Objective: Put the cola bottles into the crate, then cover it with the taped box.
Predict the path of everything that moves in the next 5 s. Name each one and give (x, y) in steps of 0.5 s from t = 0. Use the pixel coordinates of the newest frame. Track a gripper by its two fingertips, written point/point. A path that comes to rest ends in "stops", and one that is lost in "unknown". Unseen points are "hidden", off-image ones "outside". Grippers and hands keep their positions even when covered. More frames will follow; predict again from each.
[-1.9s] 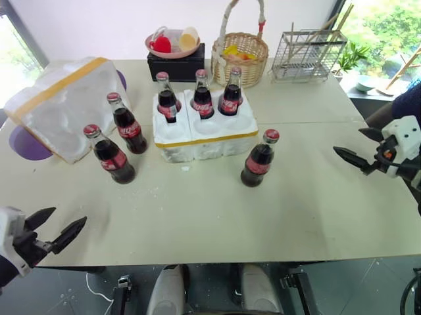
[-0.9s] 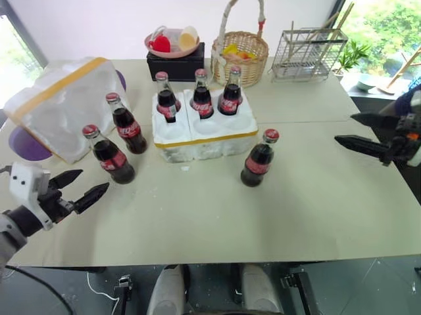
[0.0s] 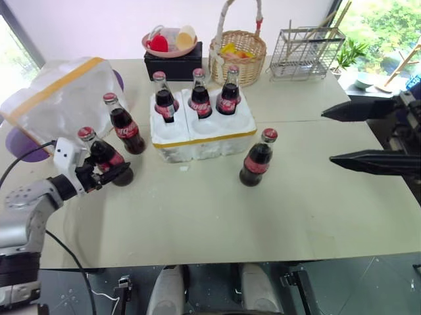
glass cola bottle: (107, 158) (145, 140) (183, 122) (216, 111) (215, 115) (215, 117) (212, 117) (216, 116) (215, 116) (213, 117) (212, 117)
glass cola bottle: (126, 125) (130, 122) (134, 120) (139, 118) (137, 120) (135, 121) (130, 123) (135, 92) (148, 96) (163, 110) (174, 121)
glass cola bottle: (258, 159) (262, 160) (266, 160) (270, 161) (268, 160) (266, 159) (264, 159) (267, 159) (267, 159) stops
white foam box with yellow tape: (65, 109) (70, 107) (75, 104) (80, 102) (78, 103) (75, 104) stops
left gripper: (109, 153)/(131, 163) (147, 138)/(167, 147) (185, 124)/(203, 132) (216, 110)/(236, 122) (156, 119)/(179, 129) (117, 123)/(140, 132) (127, 122)/(146, 129) (142, 97)/(154, 107) (149, 94)/(158, 109) (152, 97)/(160, 118) (166, 120)/(172, 147)
right gripper: (321, 115)/(329, 159) (315, 117)/(318, 158) (310, 119)/(307, 157) (304, 121)/(295, 156) (298, 121)/(290, 155) (292, 121)/(284, 155) (293, 120)/(284, 153) (298, 120)/(286, 151) (309, 130)/(295, 157) (321, 141)/(305, 165) (318, 157)/(300, 175)

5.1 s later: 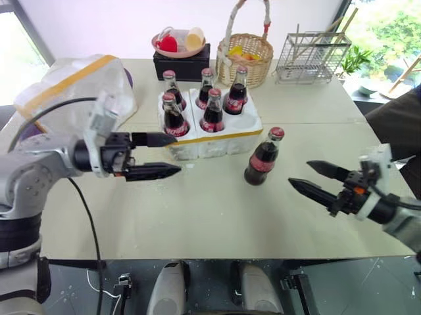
glass cola bottle: (264, 159) (264, 159) (269, 157) (264, 132) (245, 119) (236, 111) (238, 113) (241, 113) (238, 113) (240, 113) (241, 113)
white foam box with yellow tape: (74, 105) (72, 106) (72, 106) (68, 107) (66, 107) (63, 108) (63, 107) (66, 105) (65, 104) (68, 101) (68, 102)
left gripper: (178, 140)/(182, 169) (189, 148)/(195, 177) (188, 145)/(195, 173) (183, 139)/(193, 166) (179, 134)/(190, 160) (122, 137)/(135, 164) (23, 137)/(37, 167) (13, 126)/(25, 153) (38, 126)/(51, 145) (39, 124)/(51, 141) (33, 129)/(42, 149)
right gripper: (306, 162)/(288, 179) (274, 154)/(255, 169) (270, 152)/(251, 161) (265, 128)/(246, 139) (247, 112)/(229, 127) (266, 95)/(253, 118) (299, 84)/(288, 114) (293, 92)/(282, 123) (304, 96)/(289, 128) (303, 97)/(287, 126) (299, 97)/(282, 127)

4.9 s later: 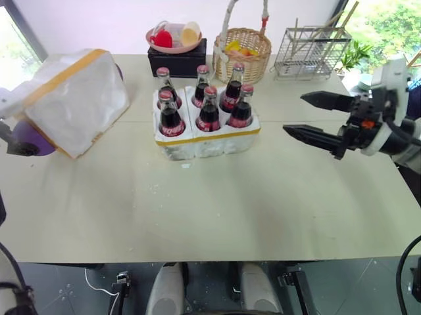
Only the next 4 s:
white foam box with yellow tape: (68, 102) (68, 102) (72, 101) (83, 50) (133, 41) (182, 61) (203, 79) (206, 94) (205, 94)
left gripper: (31, 129)/(40, 151) (41, 128)/(51, 142) (42, 131)/(47, 137) (53, 91)/(56, 96) (87, 70)/(90, 75) (120, 68)/(122, 73) (135, 70)/(136, 74) (148, 110)/(146, 105) (90, 118)/(108, 138)
right gripper: (300, 97)/(283, 127) (297, 98)/(279, 128) (297, 100)/(278, 129) (303, 106)/(284, 135) (304, 108)/(286, 135) (304, 108)/(285, 133) (304, 110)/(284, 133) (303, 108)/(284, 132) (305, 115)/(287, 137)

